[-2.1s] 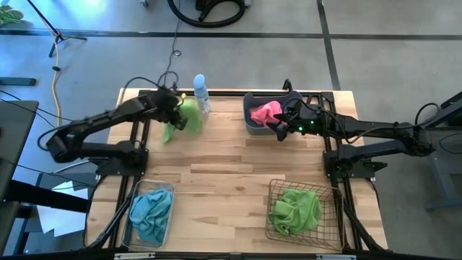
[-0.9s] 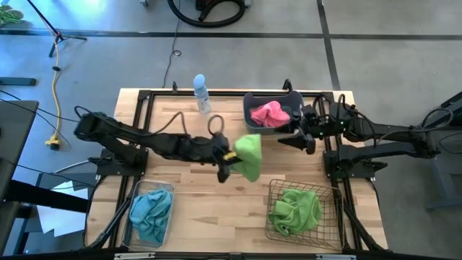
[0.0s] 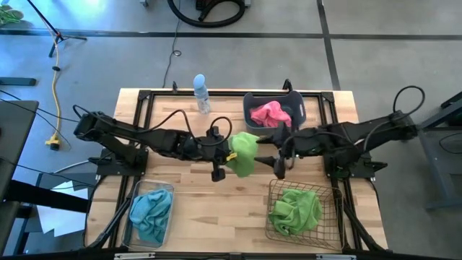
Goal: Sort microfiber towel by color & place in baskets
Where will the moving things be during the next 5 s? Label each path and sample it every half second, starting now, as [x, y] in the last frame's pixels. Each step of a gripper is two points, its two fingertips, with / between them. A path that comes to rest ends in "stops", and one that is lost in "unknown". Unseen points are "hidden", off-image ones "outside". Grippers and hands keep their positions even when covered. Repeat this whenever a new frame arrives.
green microfiber towel: [243, 153] [242, 150] [241, 151] [243, 150] [260, 153] [301, 193] [321, 209] [308, 217] [300, 217] [293, 216] [293, 216]
robot's left gripper: [235, 155]/[235, 155] [235, 152]/[235, 152] [237, 152]/[237, 152] [238, 148]/[239, 154] [209, 134]/[212, 147] stops
robot's right gripper: [256, 158]/[258, 143] [246, 162]/[247, 145] [241, 157]/[242, 141] [241, 152]/[241, 151] [265, 145]/[265, 145] [303, 178]/[303, 177] [327, 200]/[327, 200] [311, 210]/[311, 210] [305, 211]/[305, 210] [300, 209]/[301, 209] [296, 213]/[304, 210]

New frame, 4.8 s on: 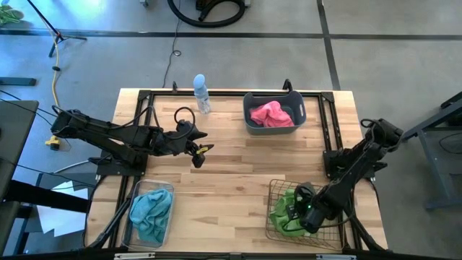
green microfiber towel: [290, 216] [298, 217] stops
robot's left gripper: [208, 135]/[213, 145] [208, 135]/[213, 145] [208, 135]/[213, 145] [196, 121]/[200, 133] [190, 118]/[192, 127] [185, 128]/[185, 128] [184, 133]/[184, 133] stops
robot's right gripper: [299, 210]/[302, 210] [297, 215]/[309, 210] [300, 202]/[309, 198] [282, 154]/[286, 150] [274, 122]/[274, 121] [274, 122]/[274, 122] [277, 136]/[277, 136] [294, 146]/[294, 146] [291, 153]/[291, 153] [293, 152]/[293, 152] [295, 154]/[295, 154]

